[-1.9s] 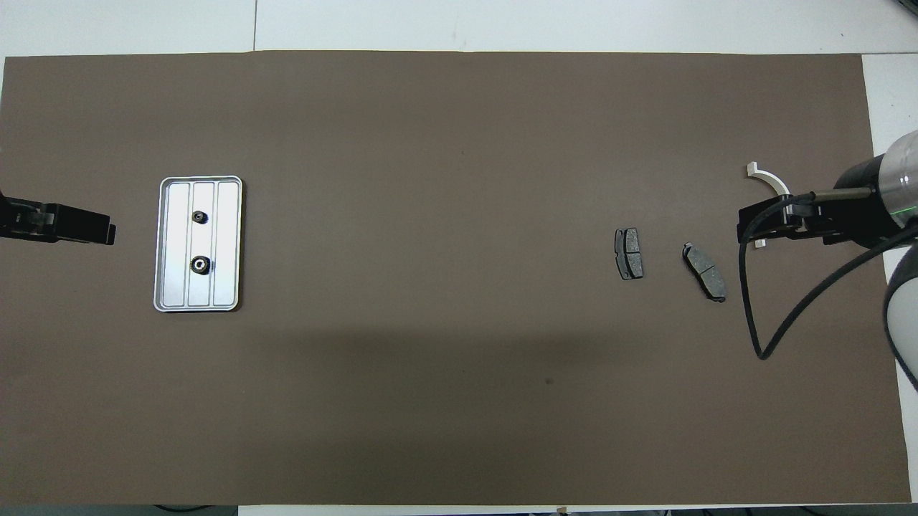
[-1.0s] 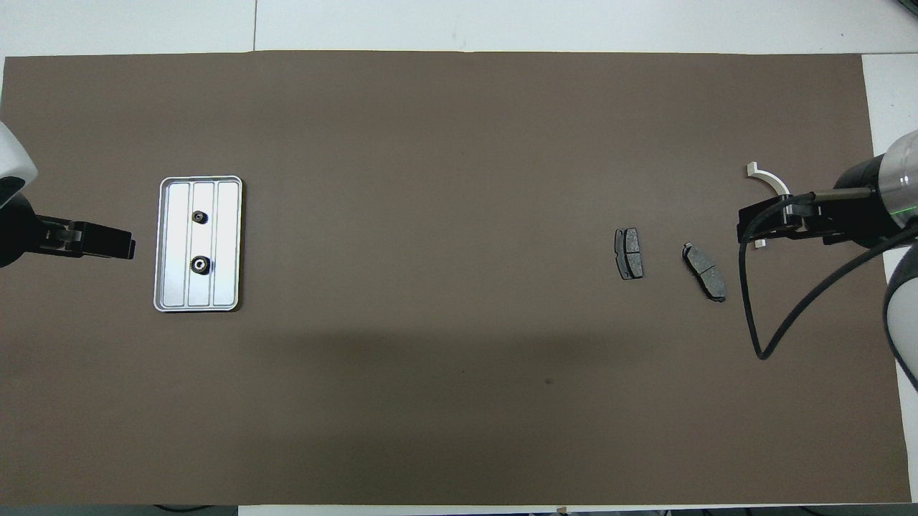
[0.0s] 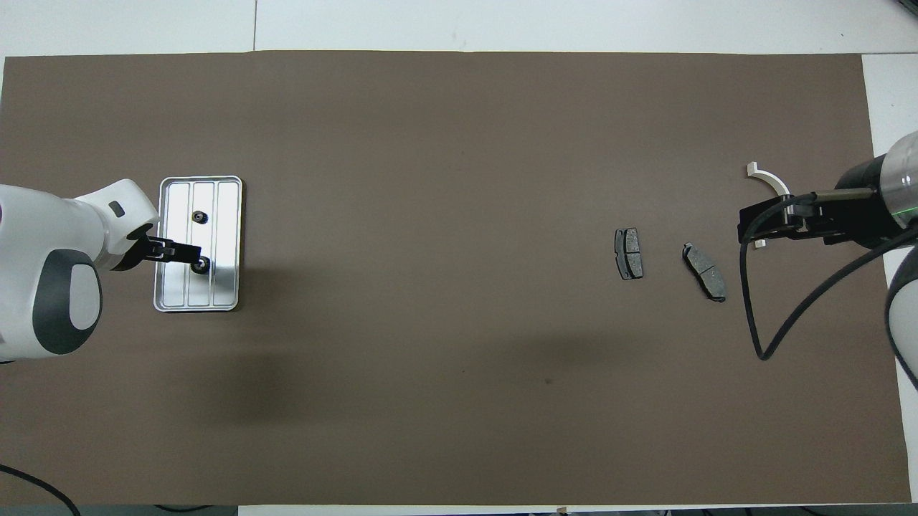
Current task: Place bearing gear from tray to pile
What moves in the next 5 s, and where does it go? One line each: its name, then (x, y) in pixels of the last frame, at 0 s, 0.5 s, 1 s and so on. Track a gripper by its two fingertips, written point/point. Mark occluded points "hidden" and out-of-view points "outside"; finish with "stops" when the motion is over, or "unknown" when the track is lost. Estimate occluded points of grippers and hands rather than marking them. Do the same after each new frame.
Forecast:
large black bearing gear: (201, 265) hidden hidden (201, 265) (201, 265) (201, 243) (290, 225) (399, 238) hidden hidden hidden
robot's left gripper: (193, 253)/(140, 246) (204, 265)/(154, 260) (211, 267)/(162, 263) (217, 268)/(168, 264) (215, 267)/(181, 265) (207, 257)/(189, 257) (278, 214)/(257, 218) (407, 263)/(388, 269) (428, 262)/(410, 269) (428, 265)/(411, 272) (430, 273)/(413, 280)
robot's right gripper: (825, 234)/(745, 233) (820, 228)/(741, 228) (773, 224)/(704, 223) (707, 215)/(646, 210) (690, 207)/(633, 203) (690, 207)/(633, 203) (693, 207)/(636, 202) (695, 207)/(638, 201) stops

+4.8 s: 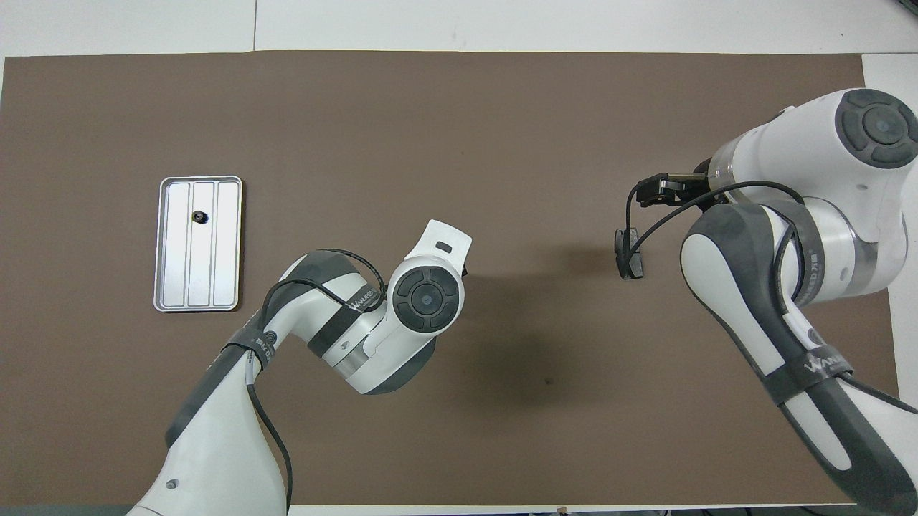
robot's left gripper: (430, 272)/(413, 278) (437, 271)/(406, 282) (435, 246)/(386, 261) (308, 187)/(252, 195) (227, 179)/(168, 181) (194, 184)/(140, 185) (206, 189)/(155, 190) (192, 199)/(144, 200) (203, 214)/(155, 215) (205, 215)/(158, 216) (208, 212)/(162, 214)
robot's right gripper: (702, 206)/(645, 200) (700, 206)/(643, 200) (679, 214)/(622, 205) (577, 247)/(524, 226) (493, 267)/(445, 239) (442, 274)/(400, 244) (431, 276)/(390, 249) (438, 281)/(398, 254) (438, 281)/(399, 255) (428, 273)/(406, 258) (425, 270)/(410, 260)

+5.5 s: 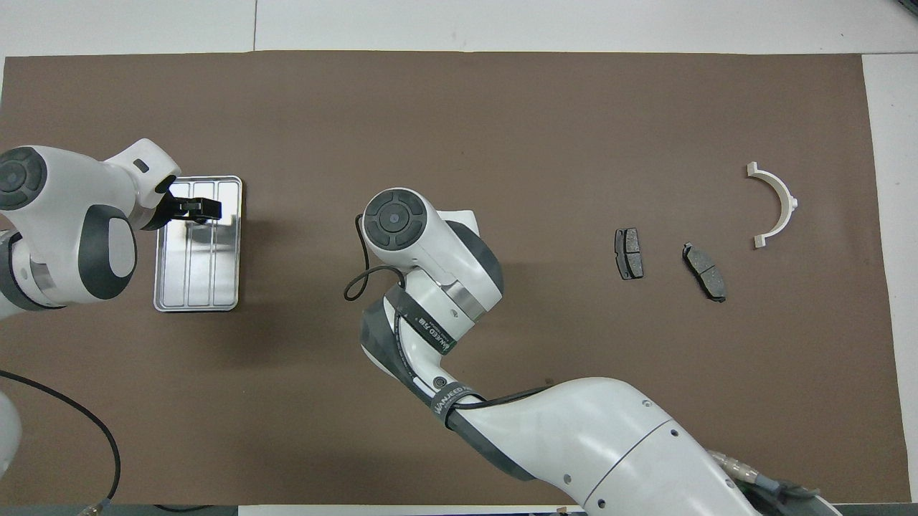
small black bearing gear: (199, 216) (199, 216) (199, 216) (199, 216) (199, 215) (200, 196) hidden hidden hidden hidden hidden
robot's left gripper: (213, 211)/(167, 213) (212, 212)/(171, 213) (213, 215)/(173, 216) (209, 216)/(180, 217) (202, 215)/(190, 215) (222, 183)/(209, 185) (403, 227)/(390, 232) (433, 260)/(422, 264) (436, 265)/(424, 270) (436, 266)/(424, 271) (449, 254)/(407, 272)
robot's right gripper: (463, 248)/(447, 238) (596, 192)/(574, 187) (705, 160)/(684, 161) (698, 163)/(679, 165) (700, 161)/(682, 163) (702, 161)/(684, 163) (724, 157)/(675, 163) (752, 157)/(695, 166) (752, 164)/(692, 171) (724, 174)/(665, 175) (712, 176)/(652, 176)

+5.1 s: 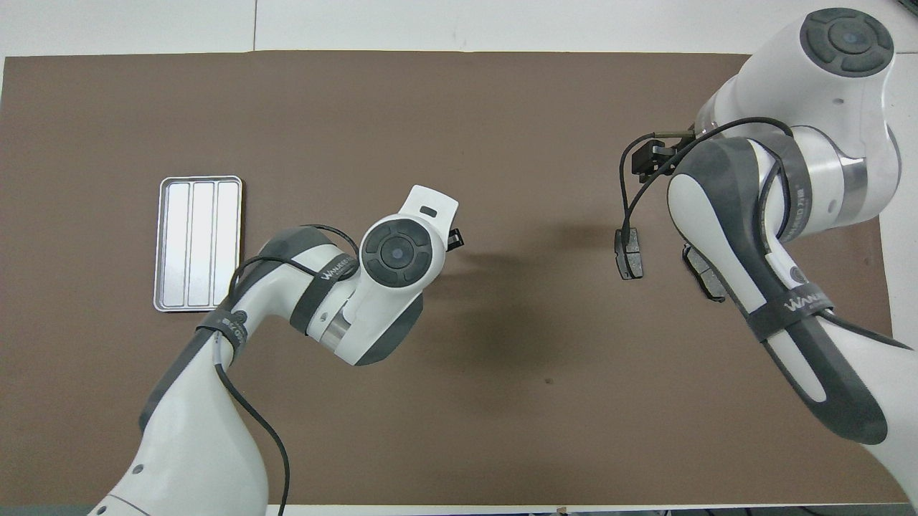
robot's left gripper: (441, 243)/(397, 261) (315, 192)/(260, 203) (192, 198)/(127, 201) (92, 213)/(11, 217) (83, 221)/outside (44, 222)/outside (58, 225)/outside (63, 232)/outside stops
robot's right gripper: (703, 179)/(644, 176) (596, 223)/(541, 199) (516, 268)/(473, 234) (459, 291)/(421, 256) (452, 278)/(416, 245) (450, 276)/(415, 243) (447, 278)/(417, 251) (437, 267)/(428, 259) (455, 258)/(445, 251) (597, 180)/(583, 177) (644, 169)/(631, 168)

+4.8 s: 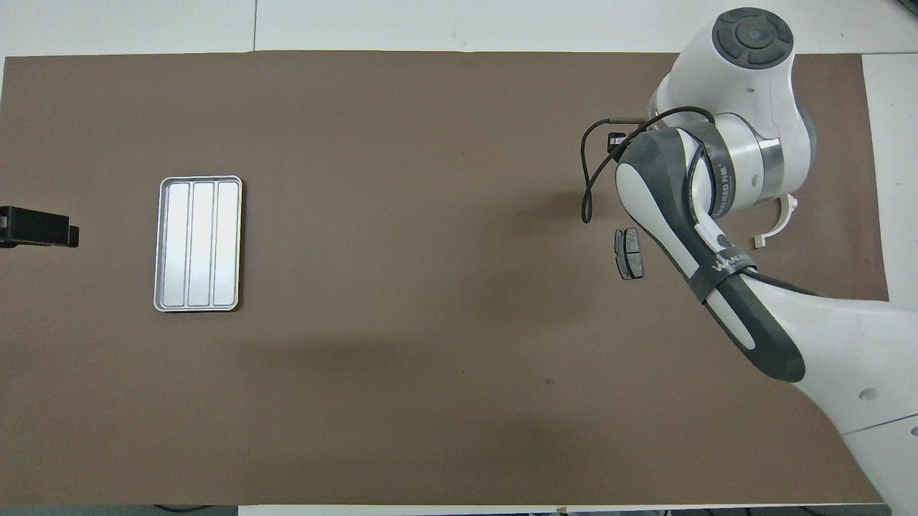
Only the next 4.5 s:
robot's right gripper: (643, 167)/(629, 166) (648, 170)/(636, 169) (653, 168)/(641, 168) (674, 163)/(626, 162) (689, 153)/(637, 153) (731, 159)/(669, 160) (790, 229)/(710, 229) (816, 243)/(735, 238) stops

